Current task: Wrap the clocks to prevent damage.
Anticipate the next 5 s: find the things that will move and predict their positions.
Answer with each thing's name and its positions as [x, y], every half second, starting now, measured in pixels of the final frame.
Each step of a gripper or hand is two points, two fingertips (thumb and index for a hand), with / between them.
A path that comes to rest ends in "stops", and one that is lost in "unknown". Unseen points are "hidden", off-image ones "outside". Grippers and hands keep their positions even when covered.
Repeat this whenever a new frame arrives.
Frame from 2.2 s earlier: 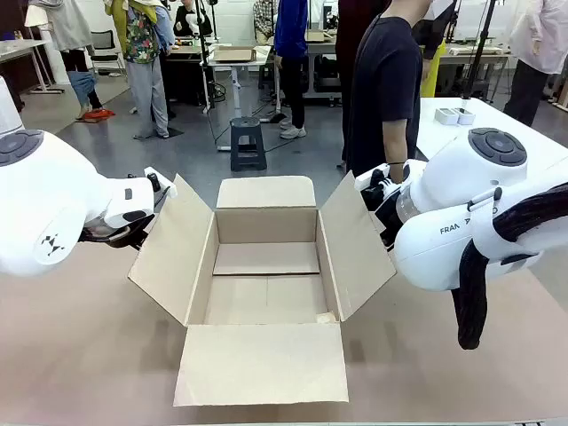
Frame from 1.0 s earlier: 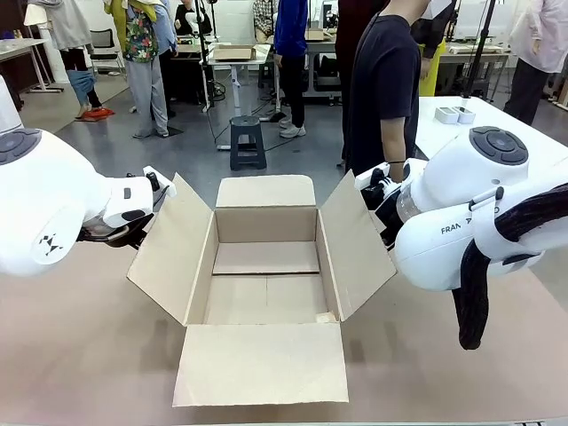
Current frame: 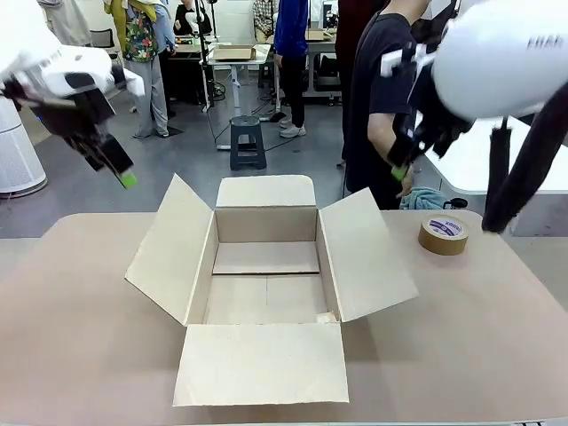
small white clock: hidden [446, 115] [447, 115] hidden hidden hidden hidden [477, 138] stops
small white clock: hidden [463, 115] [463, 115] hidden hidden hidden hidden [497, 139] stops
hand on the left: [409, 188]/[399, 196] [440, 133]/[440, 136] [463, 111]/[474, 113] outside outside outside outside [559, 164]/[566, 170] [545, 147]/[555, 151] [528, 137]/[538, 141] [497, 155]/[497, 166]
hand on the right: outside outside [438, 115]/[446, 109] outside outside outside outside outside outside [466, 109]/[475, 105] [438, 115]/[446, 113]
robot's left gripper: [130, 183]/[103, 167] [119, 157]/[90, 142] [121, 164]/[95, 149] [110, 164]/[116, 141] [70, 157]/[80, 137] [46, 158]/[53, 139] [46, 158]/[53, 140] [47, 159]/[54, 141] [47, 159]/[54, 141] [47, 159]/[54, 141] [52, 157]/[56, 145]
robot's right gripper: [437, 153]/[398, 171] [447, 113]/[403, 130] [446, 118]/[403, 136] [438, 100]/[409, 112] [450, 140]/[431, 154] [481, 144]/[473, 162] [512, 134]/[505, 157] [510, 136]/[505, 159] [510, 136]/[505, 159] [510, 136]/[505, 159] [501, 150]/[500, 153]

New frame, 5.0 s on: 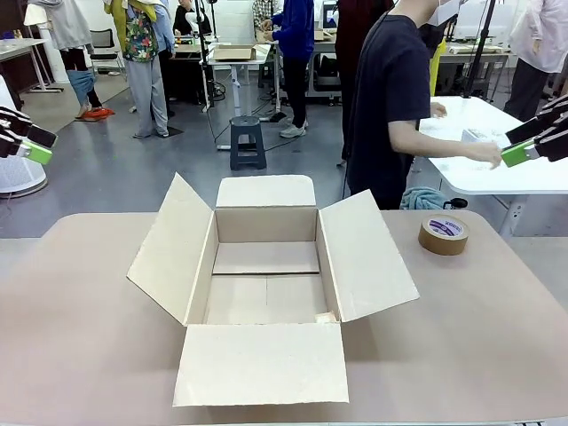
hand on the left: [497, 155]/[497, 166] [453, 162]/[458, 170] [517, 132]/[522, 137] [515, 153]/[522, 159] [487, 145]/[490, 161] [483, 125]/[489, 133] [479, 122]/[490, 125] [477, 127]/[489, 130] outside outside outside
hand on the right: [438, 115]/[446, 113] outside [457, 115]/[467, 109] [462, 125]/[470, 116] [474, 128]/[489, 127] [472, 125]/[487, 125] outside outside outside outside outside
robot's left gripper: [52, 157]/[56, 145] [56, 152]/[59, 144] [56, 152]/[56, 151] [53, 149]/[53, 148] [53, 149]/[53, 149] [70, 144]/[70, 144] [131, 157]/[130, 157] [145, 166]/[144, 166] [170, 177]/[170, 177] [174, 234]/[173, 234] [170, 257]/[170, 257]
robot's right gripper: [501, 150]/[500, 153] [510, 157]/[510, 159] [507, 169]/[507, 169] [512, 170]/[512, 170] [512, 170]/[512, 170] [481, 167]/[481, 167] [372, 182]/[372, 182] [361, 186]/[361, 186] [367, 202]/[367, 202] [379, 253]/[379, 253] [381, 266]/[381, 266]

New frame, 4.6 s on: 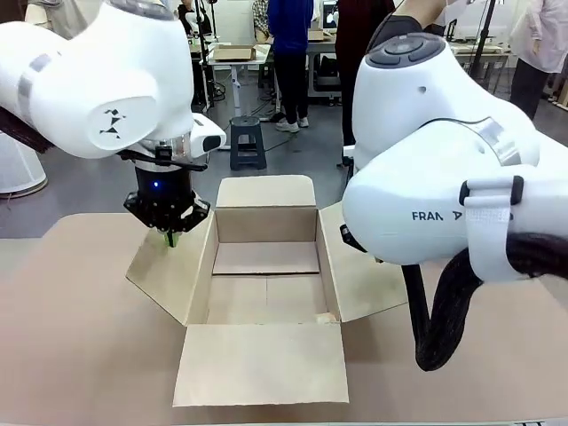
small white clock: hidden hidden hidden [473, 143] [473, 143] [473, 143] [473, 143] [416, 145] [358, 148] [310, 166] [277, 209]
small white clock: hidden hidden hidden hidden hidden hidden hidden hidden hidden [338, 165] [309, 208]
bubble wrap sheet: hidden hidden hidden [469, 142] [469, 142] [469, 142] [469, 142] [417, 143] [366, 145] [323, 162] [292, 203]
hand on the left: outside outside outside [465, 139]/[473, 145] [465, 139]/[472, 145] [465, 139]/[472, 145] [465, 139]/[472, 145] [406, 137]/[409, 145] [348, 135]/[347, 145] [301, 146]/[294, 159] [271, 178]/[258, 194]
hand on the right: outside outside outside outside outside outside outside outside outside [329, 141]/[347, 157] [304, 175]/[326, 195]
robot's left gripper: [173, 241]/[173, 241] [170, 261]/[169, 261] [179, 281]/[179, 281] stops
robot's right gripper: [379, 257]/[379, 257] [381, 270]/[380, 271] [370, 281]/[369, 281] stops

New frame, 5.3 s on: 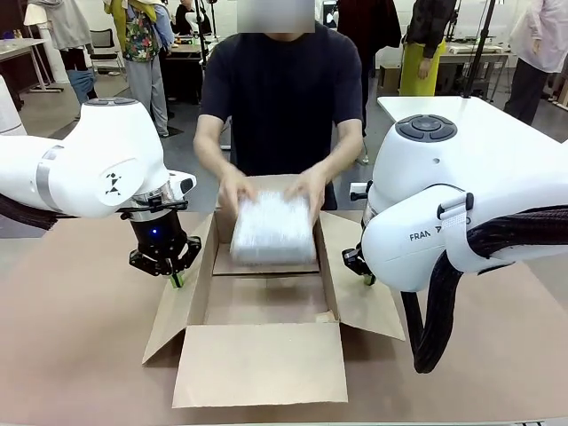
small white clock: [257, 234] [253, 273] [255, 283] stops
small white clock: [292, 234] [287, 273] [288, 283] stops
bubble wrap sheet: [273, 228] [270, 267] [271, 276] stops
hand on the left: [254, 197]/[236, 216] [238, 216]/[224, 229] [216, 187]/[211, 196] [211, 217]/[207, 228] [211, 219]/[207, 230] [224, 207]/[220, 218] [241, 187]/[238, 197] [231, 187]/[225, 194] [251, 158]/[246, 165] [203, 276]/[198, 306] [192, 281]/[202, 305]
hand on the right: [288, 195]/[313, 218] [306, 206]/[330, 221] [350, 165]/[367, 165] outside [323, 211]/[333, 223] [316, 200]/[321, 212] [311, 181]/[313, 194] [285, 184]/[280, 192] [276, 207]/[280, 219] [273, 204]/[280, 221] [270, 214]/[286, 233]
robot's left gripper: [179, 283]/[179, 284] [179, 283]/[179, 284] [179, 283]/[179, 284] [179, 282]/[178, 282] [120, 248]/[119, 248] [73, 230]/[73, 230] [70, 233]/[70, 233] [45, 224]/[45, 224] [57, 228]/[57, 228] [61, 231]/[61, 231] [61, 231]/[61, 231]
robot's right gripper: [369, 281]/[368, 281] [369, 281]/[368, 281] [369, 281]/[368, 281] [368, 276]/[368, 276] [434, 254]/[434, 254] [483, 241]/[482, 241] [484, 240]/[484, 241] [500, 259]/[501, 259] [502, 254]/[502, 254] stops

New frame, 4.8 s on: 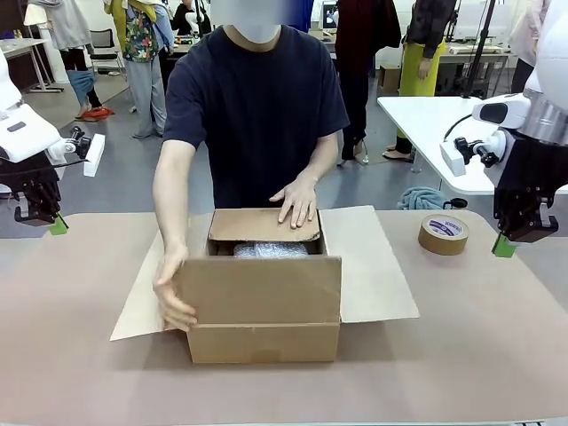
hand on the left: [176, 282]/[196, 313] [216, 279]/[210, 294] [225, 173]/[219, 184] outside outside outside outside outside outside outside outside
hand on the right: [271, 200]/[280, 222] [270, 234]/[295, 248] [267, 247]/[296, 275] [269, 250]/[297, 278] [270, 250]/[297, 278] [270, 248]/[297, 275] [273, 247]/[298, 272] [275, 249]/[299, 273] stops
robot's left gripper: [61, 231]/[61, 231] [61, 231]/[61, 231] [61, 231]/[61, 231] [64, 227]/[64, 226] [84, 254]/[84, 254] [96, 255]/[96, 255] [96, 265]/[96, 265] [107, 267]/[108, 267] [134, 285]/[135, 284] [135, 276]/[135, 276] [167, 264]/[167, 264]

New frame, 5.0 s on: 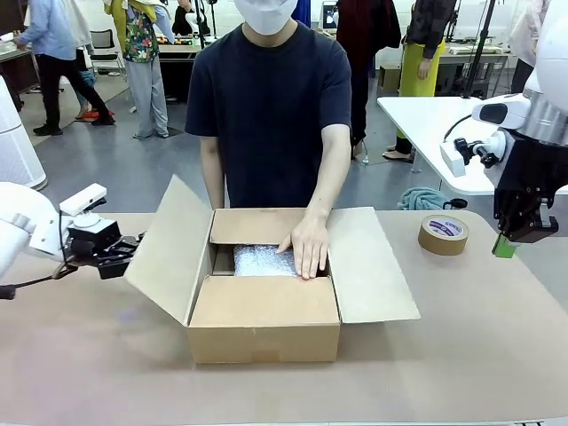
cardboard box: [266, 278] [281, 280] [288, 281] stops
hand on the right: [277, 251]/[300, 274] [278, 251]/[300, 275] [286, 240]/[304, 261] [298, 221]/[310, 237] [323, 212]/[328, 224] outside outside outside outside outside outside
robot's left gripper: [167, 264]/[167, 264] [201, 257]/[201, 257] [221, 261]/[221, 261] [224, 254]/[224, 254] stops
robot's right gripper: [502, 255]/[502, 255] [502, 255]/[502, 255] [502, 255]/[502, 255] [502, 255]/[502, 255] [502, 255]/[502, 255] [502, 255]/[502, 255] [490, 254]/[490, 255] [468, 237]/[468, 238] [441, 252]/[441, 252] [442, 252]/[442, 252] [420, 270]/[420, 270]

